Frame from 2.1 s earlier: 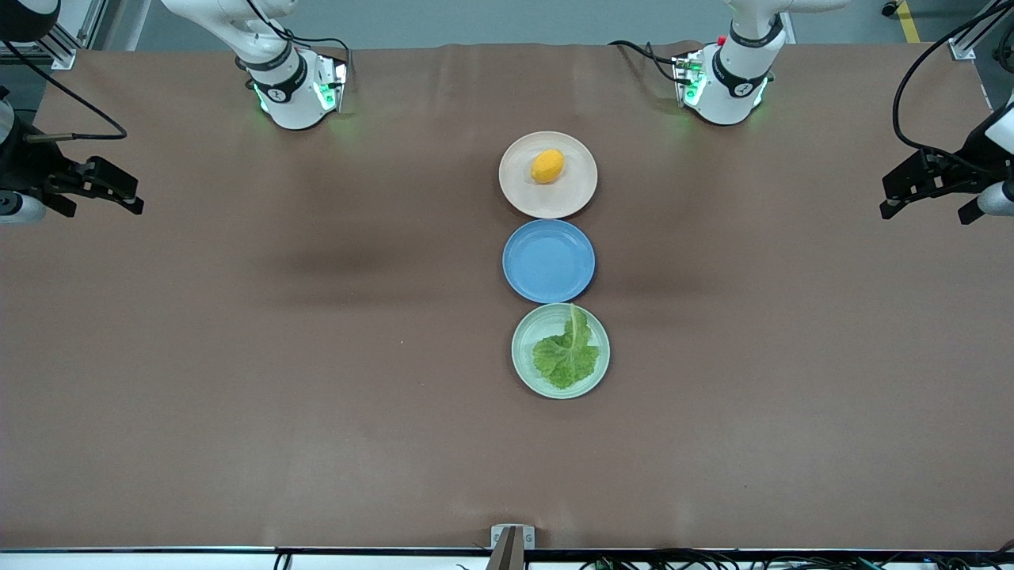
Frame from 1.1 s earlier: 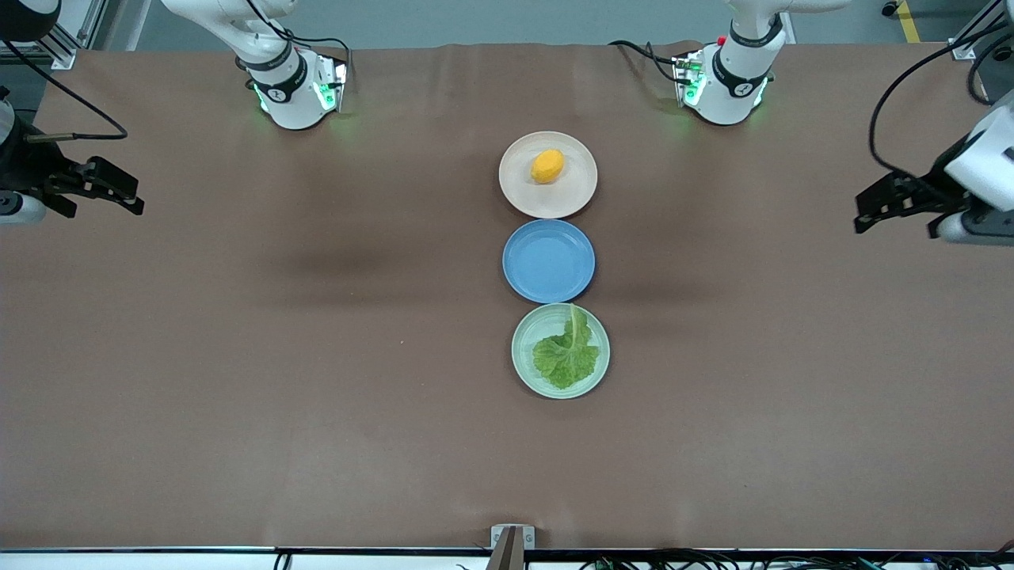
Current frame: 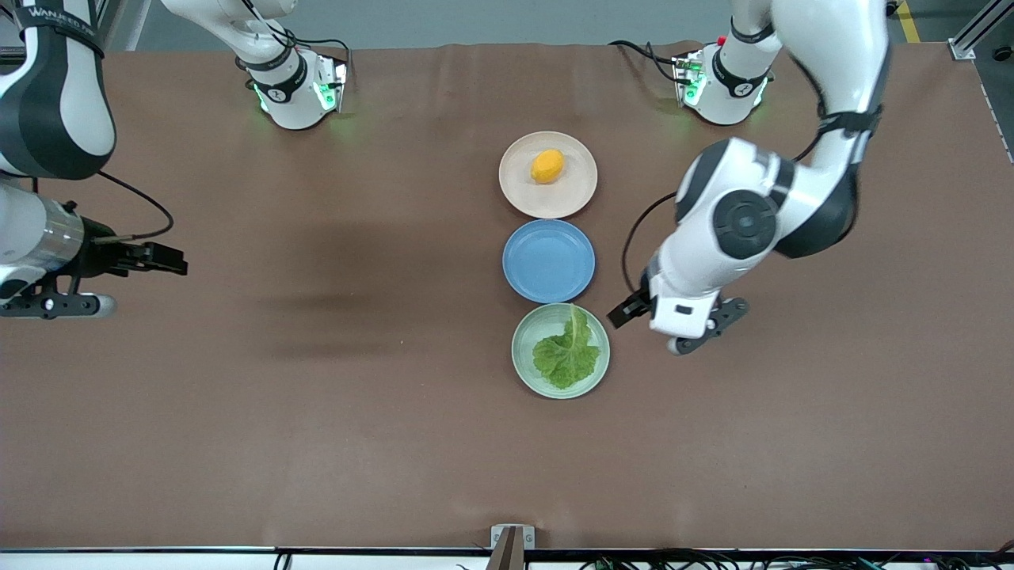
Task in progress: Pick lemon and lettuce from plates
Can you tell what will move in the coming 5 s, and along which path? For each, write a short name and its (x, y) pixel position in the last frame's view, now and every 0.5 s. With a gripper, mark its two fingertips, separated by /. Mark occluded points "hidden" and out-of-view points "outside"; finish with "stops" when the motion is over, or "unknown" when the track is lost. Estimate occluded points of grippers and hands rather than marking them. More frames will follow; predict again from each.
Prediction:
yellow lemon: (547, 166) (547, 166) (547, 166) (547, 166) (547, 166) (547, 166) (545, 169) (534, 179) (464, 208) (357, 272) (292, 296)
green lettuce leaf: (566, 352) (566, 352) (566, 352) (566, 352) (566, 352) (566, 352) (569, 353) (596, 356) (673, 325) (708, 300) (711, 295)
robot's left gripper: (622, 318)/(662, 291) (569, 353)/(590, 314) (554, 367)/(566, 327) (550, 361)/(563, 325) (552, 356)/(561, 331) (554, 350)/(559, 338) (555, 349)/(556, 347) (588, 349)/(588, 346) (661, 313)/(663, 310) (699, 291)/(701, 288) (700, 285)/(701, 283)
robot's right gripper: (128, 270)/(183, 269) (246, 238)/(297, 255) (413, 192)/(455, 213) (494, 161)/(529, 183) (523, 146)/(553, 170) (534, 148)/(562, 170) (536, 158)/(559, 176) (526, 170)/(546, 184) (452, 210)/(478, 222) (342, 267)/(370, 272) (276, 296)/(304, 296)

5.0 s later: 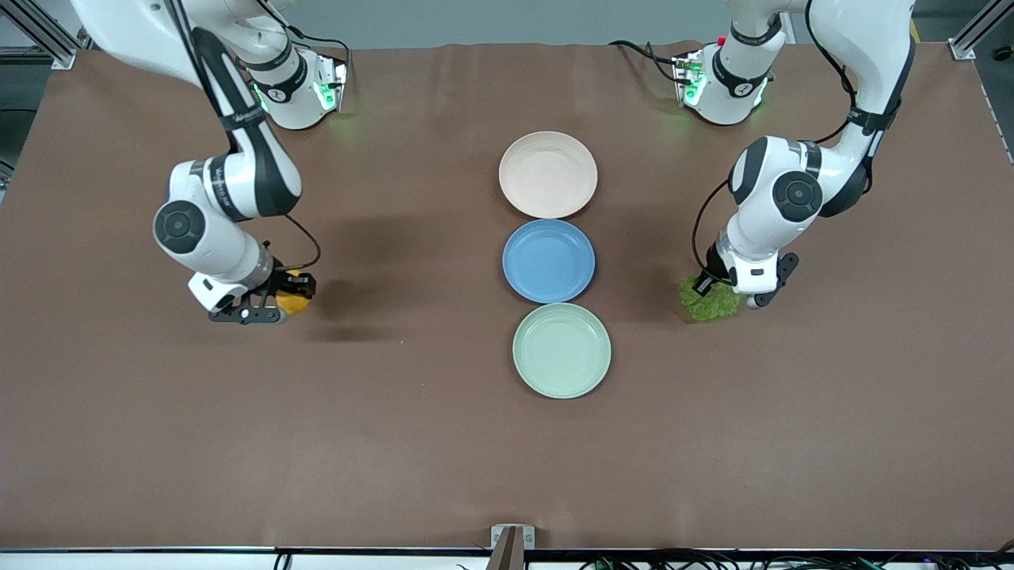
robot's left gripper: (700, 286)/(702, 284) (704, 284)/(706, 282) (701, 285)/(702, 283) (697, 302)/(713, 281) (714, 321)/(741, 295) (730, 302)/(775, 301) (778, 274)/(830, 274) (845, 232)/(907, 228) (883, 212)/(951, 208) stops
robot's right gripper: (280, 294)/(307, 295) (274, 300)/(300, 299) (278, 299)/(304, 298) (280, 298)/(306, 297) (272, 297)/(309, 296) (233, 291)/(279, 289) (145, 248)/(200, 250) (82, 233)/(145, 236) (85, 238)/(147, 242) (88, 236)/(146, 240) (89, 218)/(150, 221)

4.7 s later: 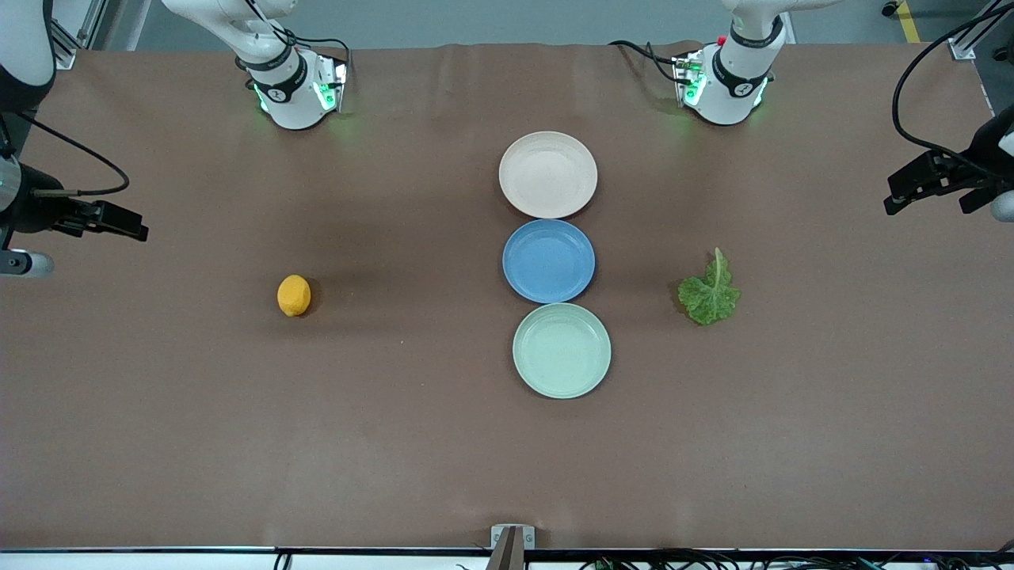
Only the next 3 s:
robot's right gripper: (84, 230)/(144, 234) (88, 211)/(149, 213) (85, 202)/(146, 204) (81, 207)/(143, 210) (75, 210)/(138, 210) stops

